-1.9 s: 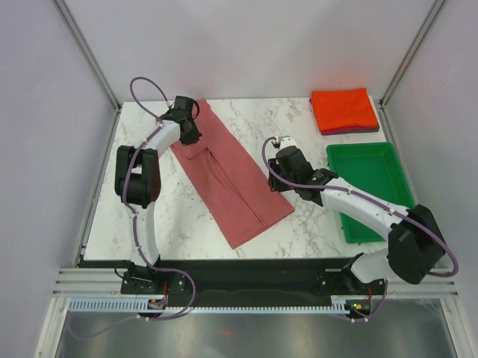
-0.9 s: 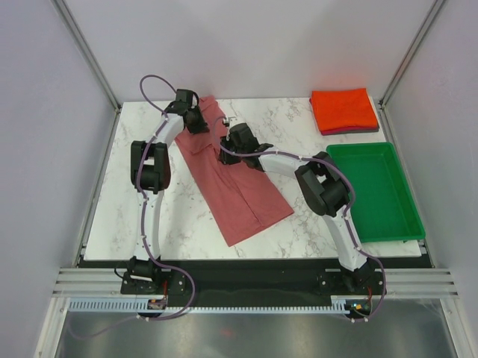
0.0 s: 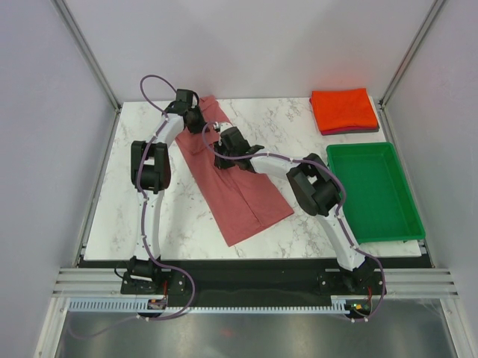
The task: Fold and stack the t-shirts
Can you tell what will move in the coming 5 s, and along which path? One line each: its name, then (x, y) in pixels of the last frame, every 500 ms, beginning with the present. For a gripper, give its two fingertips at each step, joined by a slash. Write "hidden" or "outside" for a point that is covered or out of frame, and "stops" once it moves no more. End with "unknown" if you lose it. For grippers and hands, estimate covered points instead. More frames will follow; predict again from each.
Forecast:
dusty pink t-shirt: (231, 175) (231, 175) (231, 175) (232, 174) (233, 172) (234, 171) (233, 171) (235, 183) (235, 184) (235, 183) (232, 179)
robot's left gripper: (209, 131)/(209, 131) (209, 131)/(209, 131) (209, 131)/(209, 131) (210, 130)/(210, 130) (212, 128)/(212, 128) (216, 126)/(218, 125) (207, 114)/(211, 113) (212, 194)/(216, 193) (200, 191)/(204, 189) (201, 172)/(203, 171) (198, 160)/(199, 160)
robot's right gripper: (216, 164)/(218, 163) (218, 163)/(218, 163) (220, 162)/(220, 162) (223, 160)/(223, 160) (229, 160)/(233, 159) (275, 180)/(278, 179) (284, 200)/(287, 200) (280, 233)/(284, 233) (278, 190)/(282, 190) (273, 177)/(277, 177) (274, 179)/(278, 179)

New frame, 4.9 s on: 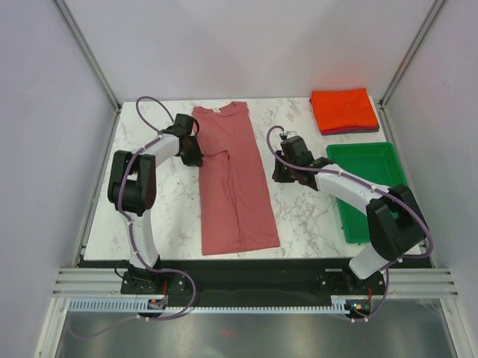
dusty pink t-shirt: (234, 181) (228, 174) (226, 172) (226, 172) (227, 173) (232, 176) stops
robot's left gripper: (200, 165)/(201, 165) (192, 160)/(196, 158) (187, 205)/(195, 201) (187, 218)/(195, 214) (187, 226)/(194, 222) (195, 229)/(204, 224) (198, 244)/(205, 241) (199, 246)/(204, 244) (200, 248)/(205, 246) (203, 246)/(203, 246) (206, 241)/(206, 241)
robot's right gripper: (274, 177)/(277, 177) (271, 187)/(277, 188) (261, 226)/(268, 225) (261, 235)/(268, 235) (265, 236)/(265, 236) (274, 238)/(274, 238) (278, 241)/(280, 241) (278, 242)/(282, 242) (277, 245)/(280, 245) (279, 245)/(279, 245) (276, 236)/(276, 236)

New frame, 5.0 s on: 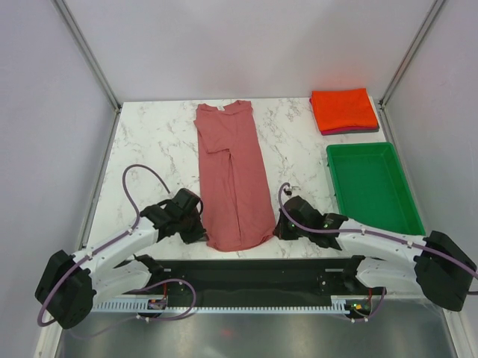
dusty pink t-shirt: (234, 177) (232, 164) (231, 155) (231, 151) (230, 148) stops
robot's left gripper: (207, 238)/(207, 238) (206, 201)/(206, 201) (207, 170)/(207, 170) (205, 154)/(205, 154) (197, 152)/(197, 152) (198, 153)/(198, 153) (194, 147)/(198, 143) (205, 155)/(206, 154) (201, 133)/(203, 131) (193, 160)/(199, 156) (201, 180)/(206, 177)
robot's right gripper: (274, 233)/(274, 233) (263, 201)/(263, 201) (257, 160)/(257, 160) (262, 149)/(262, 149) (262, 147)/(262, 147) (261, 143)/(261, 143) (259, 137)/(262, 137) (258, 143)/(260, 143) (259, 148)/(261, 148) (261, 162)/(271, 160) (262, 180)/(270, 179)

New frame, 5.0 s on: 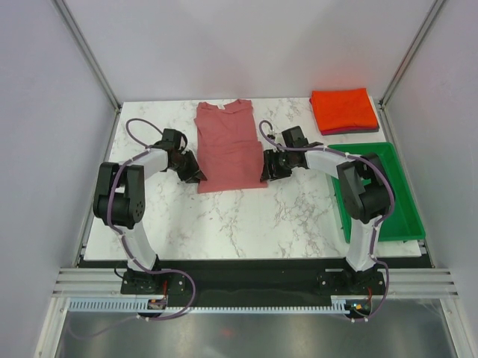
dusty pink t-shirt: (229, 147) (232, 157) (237, 171) (237, 171) (237, 171) (237, 170) (237, 170) stops
robot's left gripper: (202, 181)/(205, 179) (206, 195)/(206, 195) (200, 205)/(207, 201) (200, 171)/(206, 168) (205, 177)/(209, 174) (209, 172)/(209, 172) (204, 168)/(204, 168) (201, 168)/(201, 168) (199, 162)/(205, 159) (205, 173)/(212, 170) (206, 203)/(214, 200)
robot's right gripper: (261, 180)/(270, 179) (274, 196)/(274, 196) (279, 210)/(285, 210) (272, 171)/(280, 170) (268, 173)/(275, 172) (269, 172)/(269, 172) (267, 165)/(267, 165) (265, 160)/(265, 160) (264, 156)/(267, 156) (274, 156)/(276, 156) (279, 201)/(281, 201)

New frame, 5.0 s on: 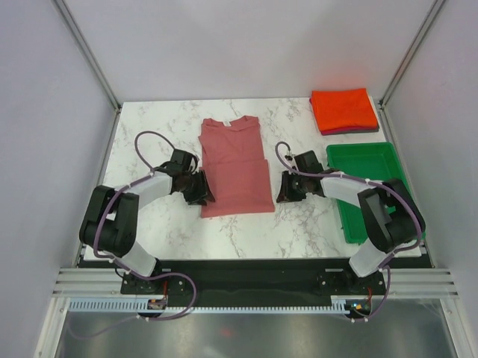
dusty pink t-shirt: (235, 167) (235, 167) (235, 167) (235, 167) (236, 168) (239, 171) (241, 173) (241, 162) (239, 151) (235, 145) (235, 145)
robot's left gripper: (206, 203)/(214, 200) (202, 193)/(212, 189) (200, 218)/(210, 210) (202, 216)/(208, 211) (204, 214)/(204, 214) (206, 213)/(206, 213) (207, 208)/(207, 208) (210, 161)/(210, 161) (207, 126)/(207, 126) (202, 120)/(206, 115) (201, 129)/(204, 127)
robot's right gripper: (278, 201)/(280, 201) (274, 197)/(286, 200) (269, 204)/(280, 211) (269, 206)/(276, 212) (275, 211)/(275, 211) (280, 214)/(280, 214) (283, 206)/(283, 206) (282, 157)/(282, 157) (268, 120)/(268, 120) (260, 115)/(265, 116) (264, 126)/(270, 127)

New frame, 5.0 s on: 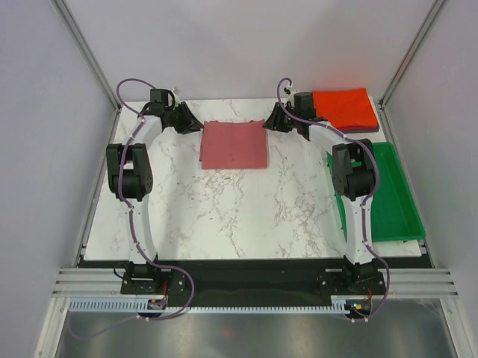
dusty pink t-shirt: (235, 145) (235, 144) (234, 141) (234, 141) (235, 141) (235, 145) (238, 171) (240, 178) stops
robot's left gripper: (201, 129)/(204, 127) (210, 124)/(212, 123) (204, 120)/(208, 116) (194, 143)/(200, 138) (202, 161)/(208, 156) (206, 162)/(206, 162) (201, 186)/(201, 186) (195, 186)/(200, 184) (208, 193)/(213, 191) (206, 197)/(212, 195) (206, 197)/(212, 195)
robot's right gripper: (264, 126)/(270, 127) (260, 125)/(264, 125) (262, 122)/(268, 123) (265, 138)/(273, 139) (263, 154)/(271, 155) (266, 162)/(266, 162) (269, 197)/(269, 197) (274, 193)/(284, 192) (269, 156)/(282, 155) (268, 159)/(279, 157) (266, 159)/(276, 156)

